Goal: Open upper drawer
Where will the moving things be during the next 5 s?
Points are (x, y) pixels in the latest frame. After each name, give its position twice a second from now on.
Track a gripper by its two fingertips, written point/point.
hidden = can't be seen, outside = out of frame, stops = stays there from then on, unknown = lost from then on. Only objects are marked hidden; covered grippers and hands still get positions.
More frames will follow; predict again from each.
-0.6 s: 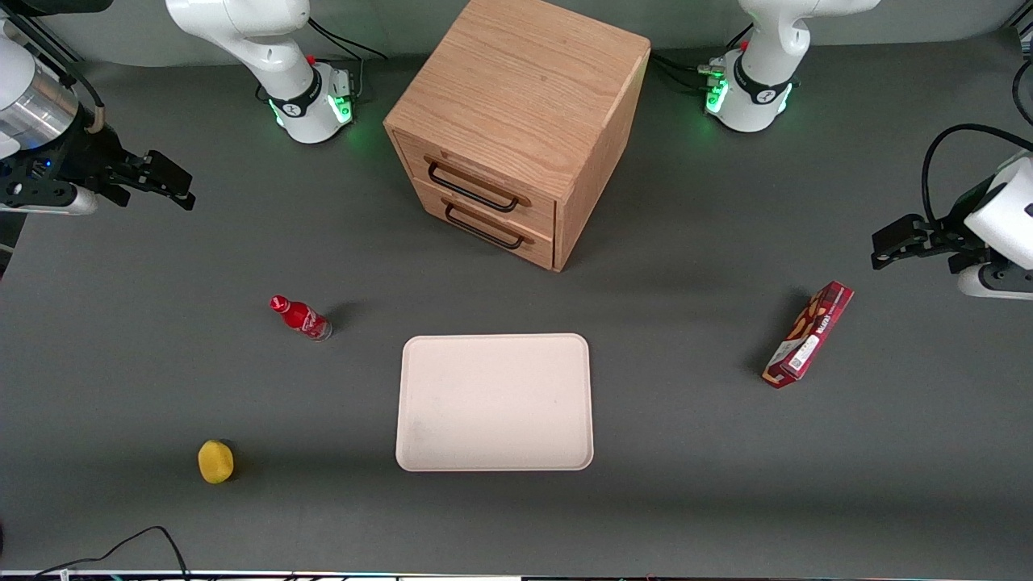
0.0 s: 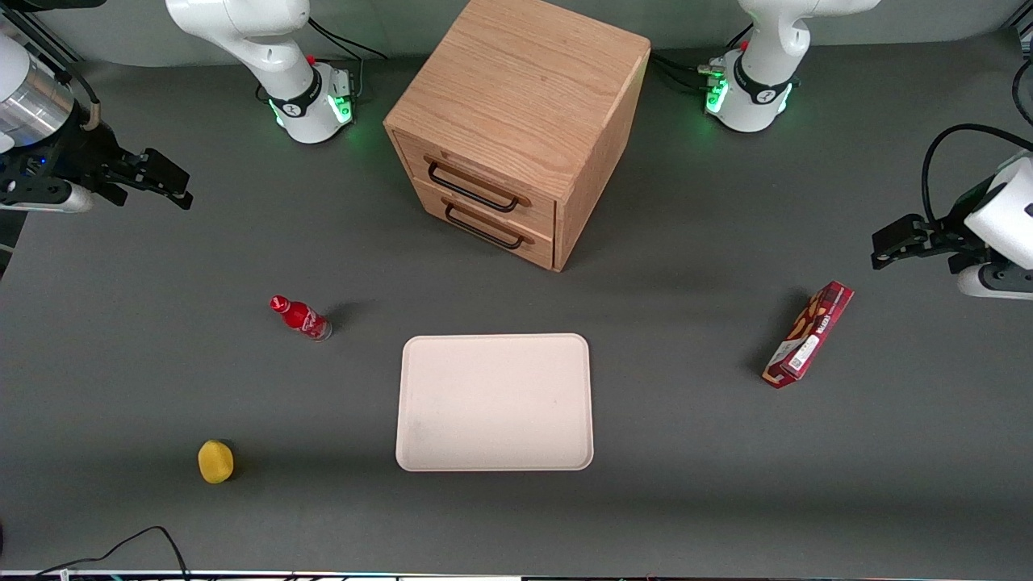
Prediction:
wooden drawer with black handle: (510, 123) (510, 123) (510, 123) (510, 123) (510, 123) (510, 123) (508, 127) (497, 144) (486, 164) (471, 190) (461, 207)
gripper: (128, 201)/(188, 205) (189, 176)/(252, 170) (321, 167)/(374, 136) (383, 203)/(414, 155) (436, 231)/(463, 186) (454, 232)/(479, 190) (456, 234)/(482, 193) (449, 245)/(474, 203) (431, 282)/(456, 241) (413, 313)/(440, 272) (399, 329)/(424, 287)

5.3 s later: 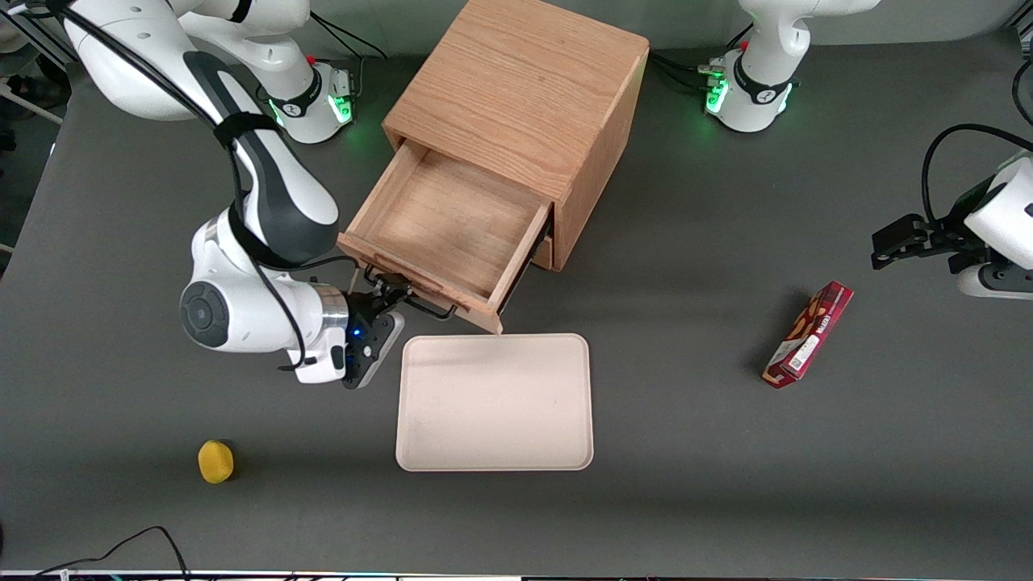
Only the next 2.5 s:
wooden drawer with black handle: (455, 218) (444, 237) stops
gripper: (388, 339)/(414, 297) (377, 359)/(402, 317) (367, 355)/(392, 310) (329, 267)/(378, 229) (210, 215)/(277, 211) (145, 207)/(205, 211)

